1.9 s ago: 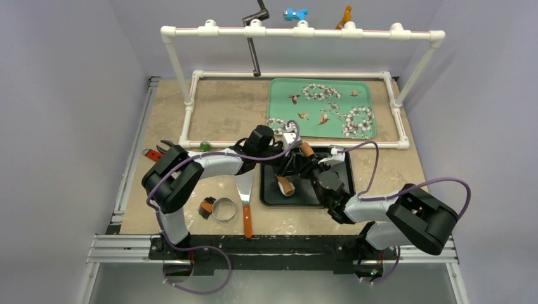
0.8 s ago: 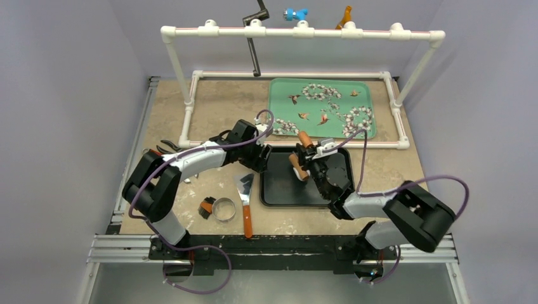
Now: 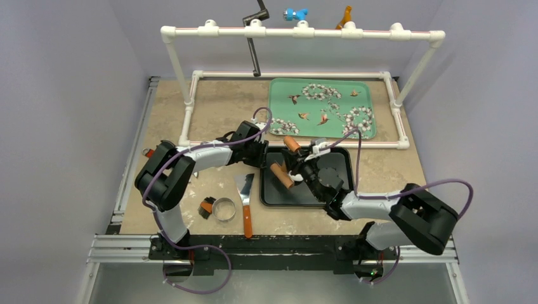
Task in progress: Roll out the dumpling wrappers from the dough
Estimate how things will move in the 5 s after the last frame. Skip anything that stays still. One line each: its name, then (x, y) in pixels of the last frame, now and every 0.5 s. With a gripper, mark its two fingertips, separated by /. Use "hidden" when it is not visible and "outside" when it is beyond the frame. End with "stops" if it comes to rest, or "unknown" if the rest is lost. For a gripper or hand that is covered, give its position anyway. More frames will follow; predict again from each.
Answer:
wooden dough roller: (288, 163) (297, 164) (295, 165) (299, 166) (301, 168) (295, 172) (296, 172) (304, 163) (294, 160) (290, 169) (285, 176)
white dough: (296, 177) (298, 179) (297, 180) (295, 181) (295, 182) (295, 183) (294, 182) (293, 180) (287, 182) stops
black tray: (306, 176) (307, 178) (304, 180) (299, 183) stops
robot's right gripper: (283, 149)/(288, 148) (292, 150)/(297, 149) (289, 151)/(294, 150) (288, 150)/(293, 149) (306, 154)/(311, 154) (288, 165)/(293, 164) (291, 152)/(296, 151) (299, 156)/(304, 155) (289, 149)/(294, 148) (285, 160)/(290, 158) (283, 166)/(287, 164)

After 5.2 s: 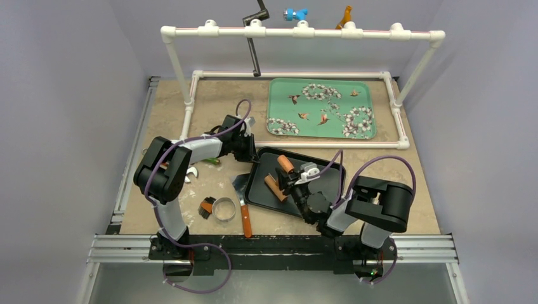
wooden dough roller: (282, 179) (285, 177) (289, 174) (284, 182) (286, 169) (285, 162) (285, 158) (280, 165) (278, 167) (274, 169) (281, 169)
white dough: (288, 186) (287, 186) (287, 186) (285, 187) (284, 184) (281, 185) stops
robot's right gripper: (278, 170)/(283, 168) (280, 161)/(285, 159) (285, 166)/(289, 164) (278, 177)/(283, 175) (282, 155)/(287, 152) (280, 158)/(285, 155) (278, 148)/(283, 144) (274, 158)/(278, 155) (272, 154)/(277, 151) (267, 163)/(271, 160) (276, 166)/(281, 163)

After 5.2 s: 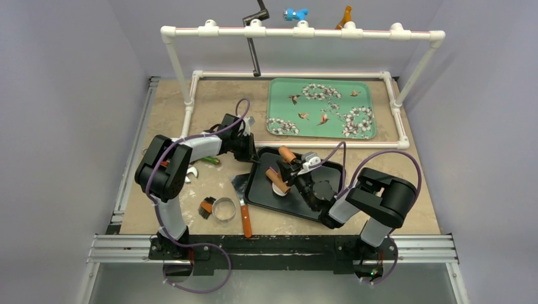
wooden dough roller: (283, 170) (287, 168) (274, 168) (274, 176) (272, 184) (268, 184) (267, 177) (277, 171) (284, 170) (288, 167) (287, 165)
robot's right gripper: (280, 162)/(285, 160) (284, 157)/(289, 156) (269, 162)/(274, 159) (269, 170)/(274, 166) (265, 178)/(269, 175) (264, 182)/(267, 178) (257, 170)/(261, 166) (270, 163)/(274, 159) (280, 162)/(285, 160) (287, 156)/(292, 155) (283, 156)/(288, 154)

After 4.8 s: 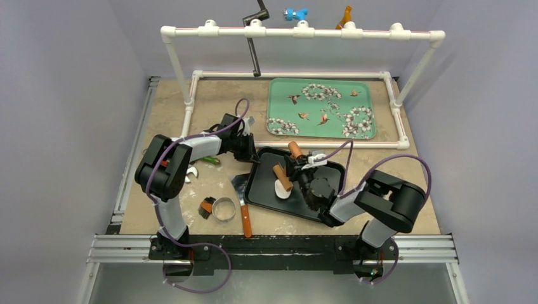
wooden dough roller: (290, 166) (282, 163) (281, 160) (289, 157) (294, 164) (287, 164) (281, 156) (281, 149) (277, 151) stops
white dough: (283, 188) (285, 186) (283, 182) (284, 180) (283, 184) (282, 186) (282, 179) (281, 173) stops
robot's right gripper: (287, 155)/(292, 154) (275, 153)/(279, 151) (273, 149)/(278, 147) (285, 148)/(290, 147) (297, 155)/(302, 156) (291, 156)/(297, 157) (269, 145)/(274, 144) (277, 140)/(282, 139) (272, 141)/(277, 140) (267, 141)/(271, 140) (274, 139)/(279, 137)

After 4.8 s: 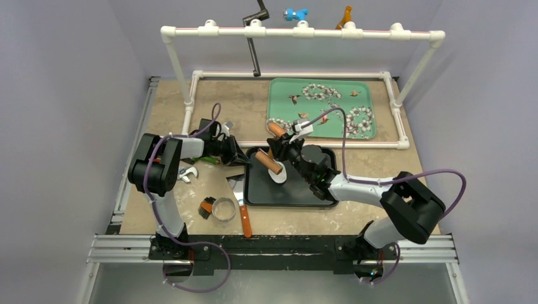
wooden dough roller: (274, 149) (281, 154) (290, 156) (294, 156) (291, 157) (282, 162) (268, 176) (262, 183) (268, 171) (276, 164) (290, 159)
white dough: (277, 173) (278, 173) (282, 170) (282, 169) (281, 169) (279, 173) (274, 181) (272, 187) (274, 182) (278, 177) (283, 175)
robot's right gripper: (269, 138)/(274, 137) (275, 145)/(280, 143) (290, 147)/(295, 146) (293, 143)/(298, 144) (292, 149)/(297, 149) (275, 157)/(280, 156) (259, 173)/(264, 170) (255, 181)/(259, 177) (263, 164)/(267, 160) (269, 157)/(273, 154) (292, 147)/(297, 148)

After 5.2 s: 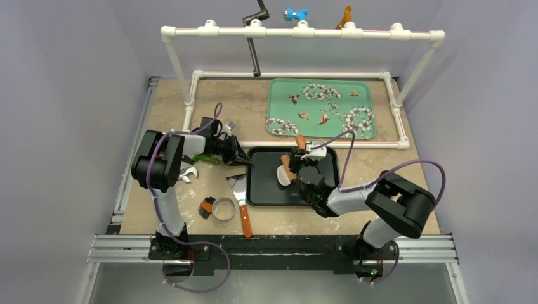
wooden dough roller: (295, 158) (291, 158) (284, 148) (296, 149) (308, 151) (313, 156) (299, 150) (298, 152) (302, 154) (299, 147) (294, 150)
robot's right gripper: (295, 148)/(300, 149) (288, 149)/(293, 148) (282, 139)/(286, 138) (294, 143)/(299, 142) (306, 141)/(311, 141) (313, 145)/(318, 146) (297, 141)/(302, 140) (296, 145)/(302, 145) (303, 148)/(309, 148) (301, 142)/(307, 142) (288, 147)/(293, 146)

